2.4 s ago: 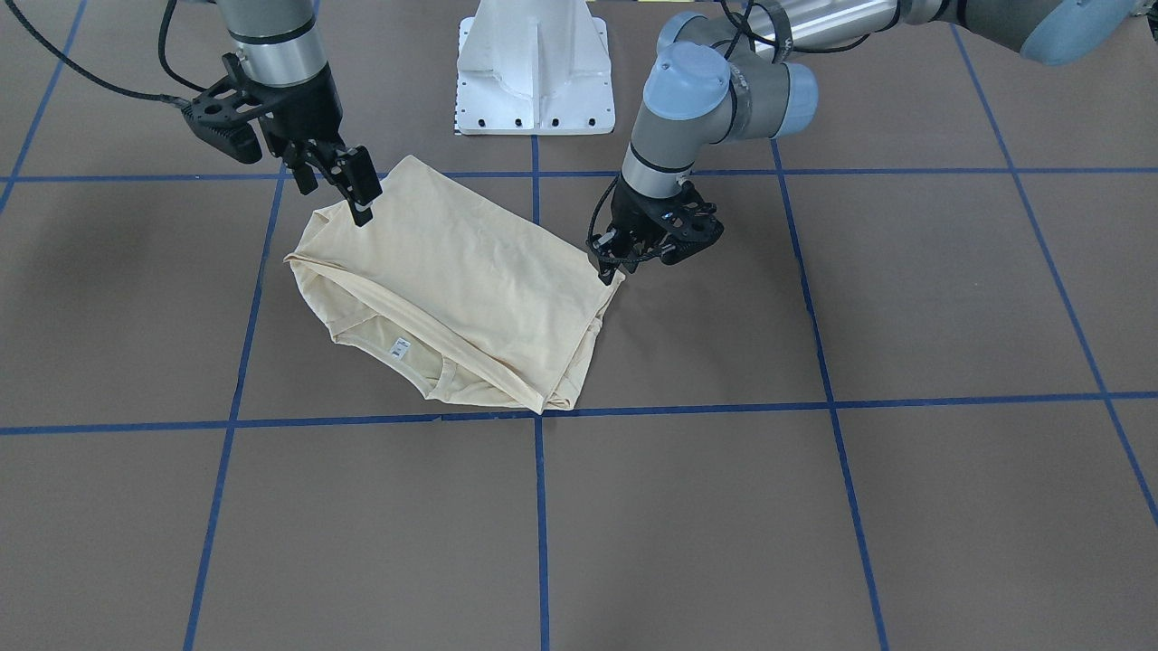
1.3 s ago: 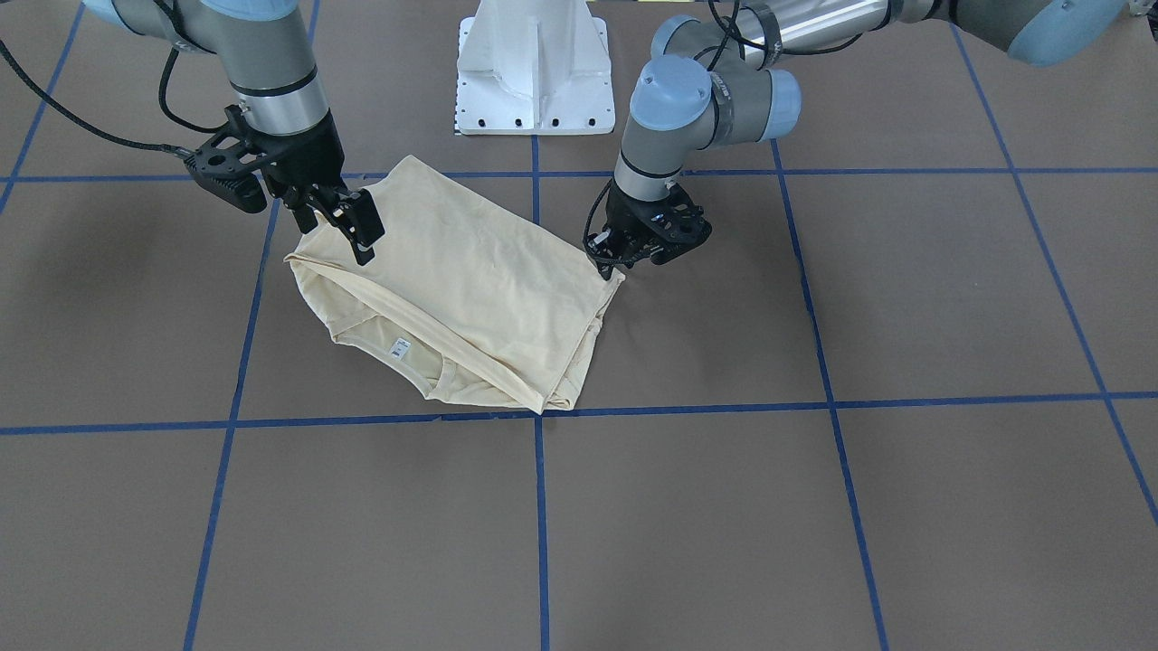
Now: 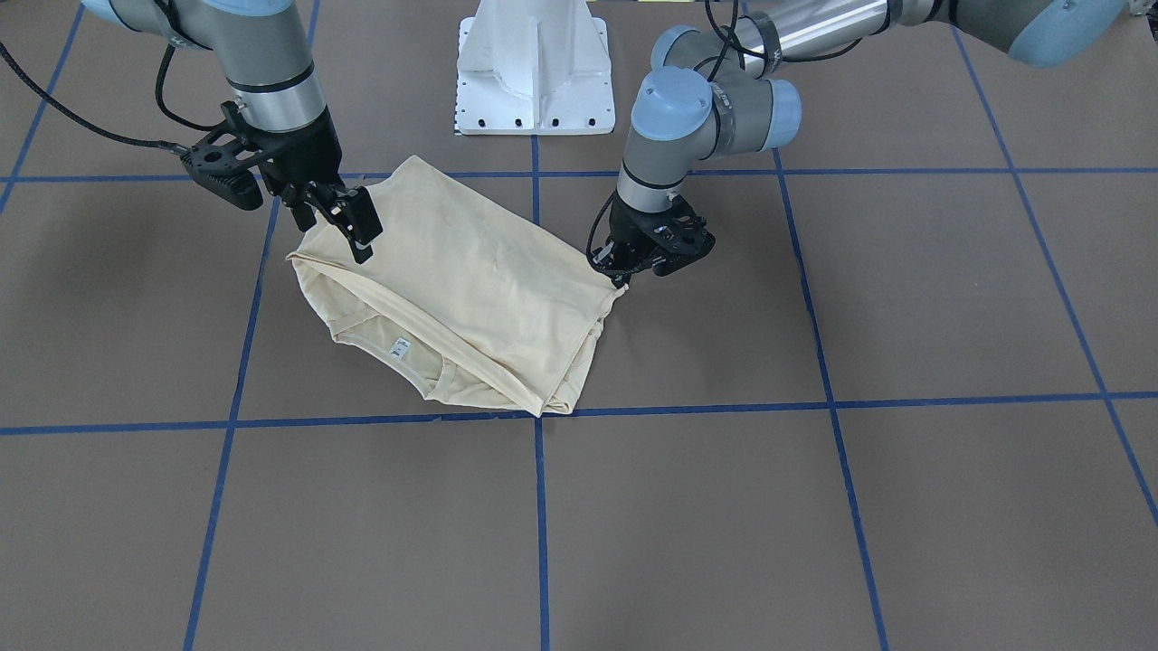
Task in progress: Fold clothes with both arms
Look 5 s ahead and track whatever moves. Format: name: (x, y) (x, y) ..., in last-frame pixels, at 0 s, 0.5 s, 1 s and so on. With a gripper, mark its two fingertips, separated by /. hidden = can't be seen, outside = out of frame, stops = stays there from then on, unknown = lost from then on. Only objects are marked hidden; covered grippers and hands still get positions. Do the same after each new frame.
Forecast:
cream T-shirt: (458, 291) (491, 323) (517, 359) (530, 376) (530, 376) (530, 376) (530, 376) (529, 374) (526, 367) (522, 359) (519, 353)
robot's left gripper: (619, 287)/(618, 287) (637, 352)/(636, 353) (637, 463)/(635, 464) (651, 467)/(623, 474) (707, 432)/(680, 439) (714, 428)/(686, 434) (708, 426)/(680, 432) (707, 425)/(678, 432) (704, 423)/(675, 430) (669, 349)/(642, 355) (628, 241)/(597, 246)
robot's right gripper: (363, 259)/(311, 230) (366, 258)/(314, 229) (405, 250)/(352, 223) (469, 268)/(422, 243) (485, 264)/(442, 239) (480, 265)/(439, 240) (475, 266)/(437, 241) (463, 260)/(447, 250) (455, 249)/(454, 249) (444, 225)/(443, 224) (442, 216)/(441, 216)

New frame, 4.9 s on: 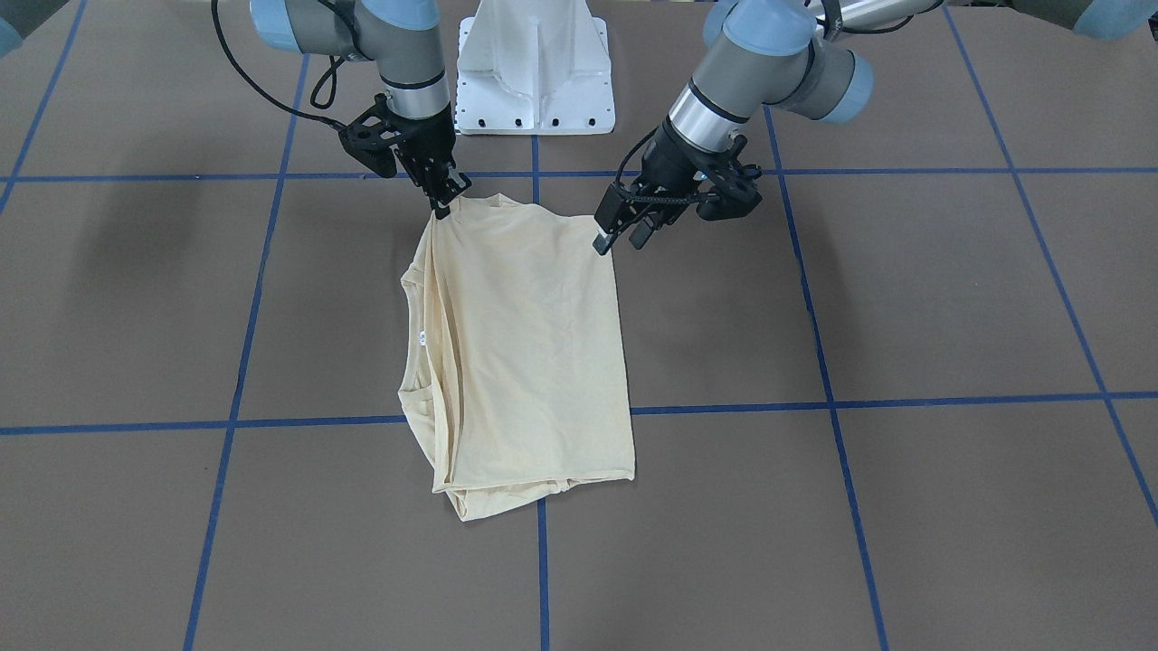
cream T-shirt: (519, 353) (519, 353) (519, 353) (519, 352) (519, 352) (519, 351) (509, 302) (502, 266) (505, 291) (508, 316) (510, 340)
robot's left gripper: (629, 250)/(601, 254) (620, 211)/(581, 221) (613, 211)/(578, 222) (609, 215)/(582, 224) (604, 220)/(587, 226) (593, 220)/(592, 221) (581, 163)/(581, 163) (580, 134)/(579, 135) (592, 216)/(591, 216) (598, 298)/(597, 298) (610, 364)/(610, 364)
robot's right gripper: (442, 216)/(441, 216) (442, 216)/(441, 215) (442, 215)/(442, 215) (442, 216)/(441, 215) (441, 216)/(440, 215) (441, 215)/(441, 214) (434, 168)/(433, 167) (424, 141)/(423, 141) (421, 238)/(420, 237) (422, 300)/(422, 299) (427, 376)/(426, 375)

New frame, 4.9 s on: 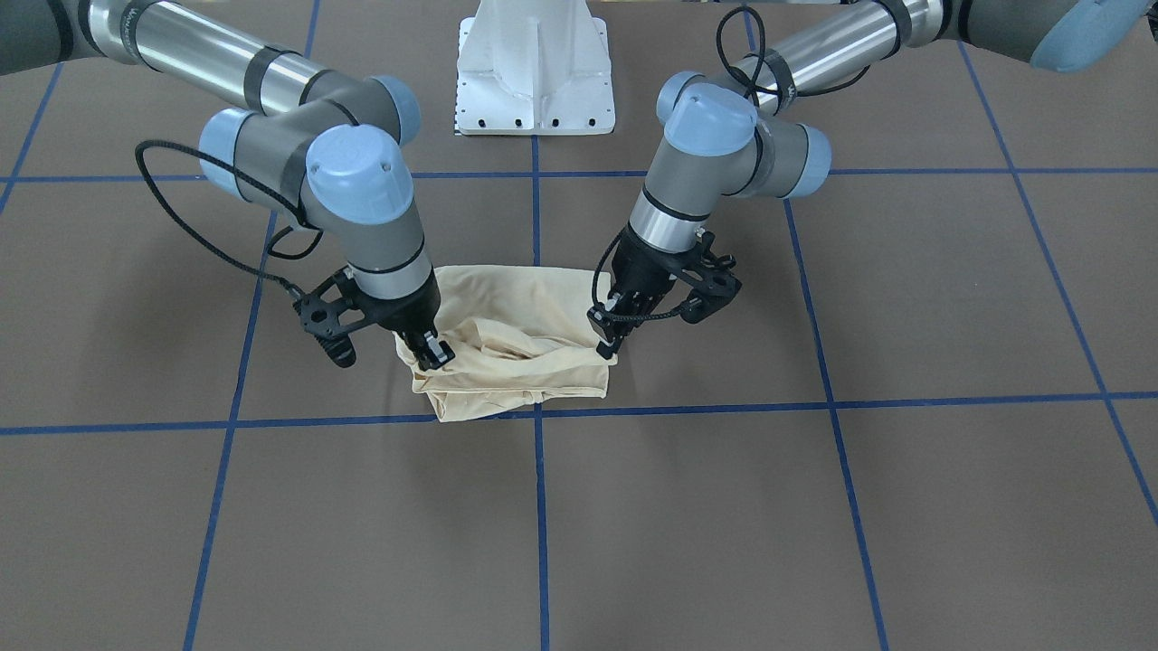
cream T-shirt: (510, 338) (507, 356) (505, 374) stops
robot's left gripper: (605, 354)/(604, 354) (660, 403)/(635, 416) (698, 399)/(647, 417) (816, 373)/(755, 370) (1028, 362)/(954, 345) outside outside outside outside outside outside
robot's right gripper: (428, 362)/(427, 361) (413, 460)/(395, 444) (341, 493)/(292, 450) (174, 480)/(107, 448) outside outside outside outside outside outside outside

